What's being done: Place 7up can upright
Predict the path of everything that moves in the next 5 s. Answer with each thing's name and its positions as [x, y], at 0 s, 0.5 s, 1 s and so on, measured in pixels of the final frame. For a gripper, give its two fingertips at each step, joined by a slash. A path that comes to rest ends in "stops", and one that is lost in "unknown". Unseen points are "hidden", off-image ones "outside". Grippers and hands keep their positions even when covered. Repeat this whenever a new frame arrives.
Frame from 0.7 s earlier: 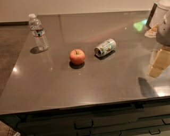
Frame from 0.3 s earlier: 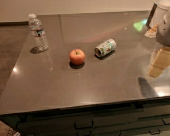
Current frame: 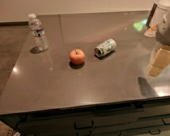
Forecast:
green and silver 7up can: [105, 48] [105, 48] [105, 48] [105, 48] [105, 48] [105, 48] [105, 48] [105, 48] [106, 47] [105, 45] [101, 41]
robot gripper: [150, 75]/[145, 35] [139, 67]/[133, 29] [130, 60]/[120, 26] [122, 56]/[109, 26] [118, 56]/[100, 30] [117, 57]/[94, 35] [116, 58]/[91, 39] [110, 56]/[95, 43] [107, 54]/[97, 43] [105, 52]/[97, 40] [100, 47]/[95, 35]

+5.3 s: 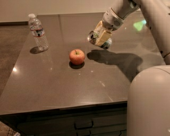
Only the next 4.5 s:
green and silver 7up can: [100, 40] [99, 39] [100, 40] [102, 41] [104, 42] [106, 44] [108, 46] [108, 46] stops
robot gripper: [97, 45]/[93, 34] [95, 44]/[93, 33] [95, 43]/[94, 32] [97, 43]/[97, 33] [99, 44]/[100, 35] [101, 45]/[103, 36] [103, 45]/[105, 37] [103, 46]/[105, 38] [104, 48]/[105, 39] [103, 48]/[104, 39]

